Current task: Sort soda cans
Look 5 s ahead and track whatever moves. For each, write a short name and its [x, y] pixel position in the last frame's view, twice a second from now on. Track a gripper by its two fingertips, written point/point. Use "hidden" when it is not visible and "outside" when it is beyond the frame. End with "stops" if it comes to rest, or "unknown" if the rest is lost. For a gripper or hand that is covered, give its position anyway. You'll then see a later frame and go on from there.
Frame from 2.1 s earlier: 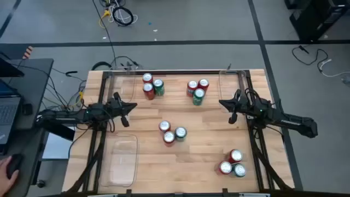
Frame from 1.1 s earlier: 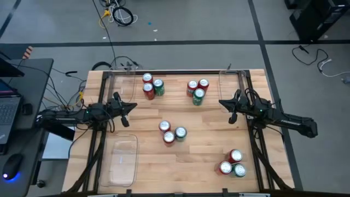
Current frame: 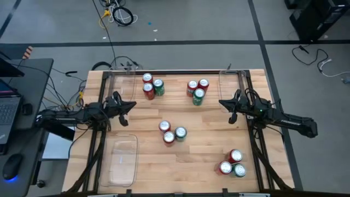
robot's left gripper: [137, 103]/[137, 104] [144, 102]/[144, 103] [154, 94]/[154, 94] [157, 86]/[157, 87] [160, 82]/[162, 87] [158, 76]/[161, 87] [155, 74]/[160, 84] [156, 78]/[160, 87] stops

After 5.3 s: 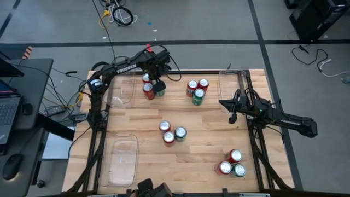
green soda can: [159, 88] [160, 85] [161, 81] [162, 76] [160, 66] [144, 58] [135, 64] [126, 71] [123, 74] [128, 74] [129, 75]
robot's left gripper: [156, 79]/[160, 88] [156, 81]/[160, 90] [156, 80]/[160, 88] [159, 69]/[163, 77] [153, 58]/[158, 67] [131, 50]/[140, 56] [117, 64]/[125, 69] [115, 71]/[124, 75] [117, 72]/[126, 75] [126, 72]/[135, 75] [122, 70]/[130, 73]

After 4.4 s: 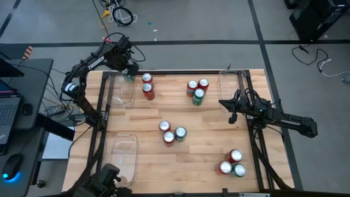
robot's left gripper: [124, 72]/[132, 75] [124, 70]/[133, 74] [120, 72]/[129, 75] [118, 73]/[128, 77] [116, 72]/[127, 77] [115, 66]/[126, 71] [123, 63]/[133, 70] [142, 66]/[148, 76] [156, 74]/[158, 85] [166, 84]/[166, 95] [168, 90]/[168, 100]

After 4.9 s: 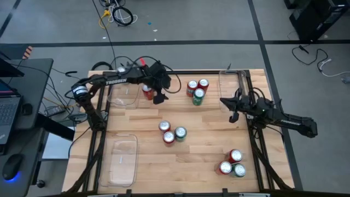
red soda can: [202, 87] [202, 87] [202, 87] [202, 87] [202, 87] [202, 87] [209, 84] [217, 79] [225, 75] [222, 76] [218, 77]
clear plastic container: [234, 91] [234, 91] [234, 91] [234, 91] [234, 91] [234, 91] [234, 91] [234, 91] [234, 91] [227, 91] [220, 90]
robot's left gripper: [168, 89]/[168, 99] [168, 95]/[169, 104] [173, 98]/[172, 105] [179, 98]/[179, 98] [184, 96]/[184, 96] [181, 96]/[181, 96] stops
robot's right gripper: [220, 99]/[220, 99] [224, 92]/[224, 91] [214, 86]/[215, 83] [197, 83]/[201, 77] [199, 80]/[205, 72] [201, 85]/[206, 77] [200, 88]/[205, 80] [203, 83]/[209, 76] [222, 75]/[232, 72] [221, 78]/[230, 75] [213, 76]/[222, 74]

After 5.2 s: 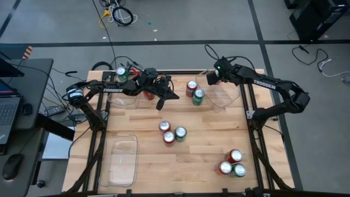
robot's left gripper: [179, 98]/[179, 98] [179, 98]/[179, 98] [179, 98]/[179, 99] [180, 101]/[180, 101] [175, 111]/[175, 111] [161, 117]/[161, 118] [162, 120]/[160, 128] [164, 115]/[164, 128] [164, 120]/[163, 133] [165, 120]/[164, 132] [166, 117]/[164, 128]
robot's right gripper: [213, 76]/[222, 73] [210, 77]/[219, 74] [211, 74]/[222, 70] [210, 73]/[218, 67] [195, 98]/[195, 98] [186, 112]/[186, 110] stops

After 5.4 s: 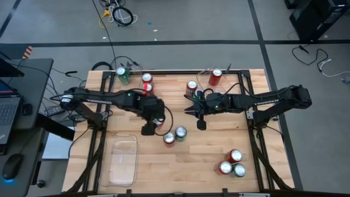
clear plastic container: [120, 160] [120, 160] [121, 160] [134, 149] [136, 145] [136, 142] [136, 141] stops
robot's left gripper: [157, 115]/[157, 126] [137, 125]/[138, 136] [130, 132]/[132, 143] [147, 123]/[148, 134] [139, 121]/[143, 131] [137, 119]/[142, 129] [133, 117]/[139, 129] [134, 111]/[139, 124] [134, 114]/[138, 126] [132, 113]/[135, 126] [134, 118]/[134, 124]
robot's right gripper: [185, 113]/[185, 111] [185, 113]/[185, 111] [185, 113]/[185, 111] [185, 113]/[185, 111] [185, 113]/[185, 111] [185, 113]/[185, 111] [185, 113]/[185, 111] [184, 113]/[184, 110] [183, 114]/[184, 108] [182, 120]/[183, 110] [186, 134]/[185, 123]

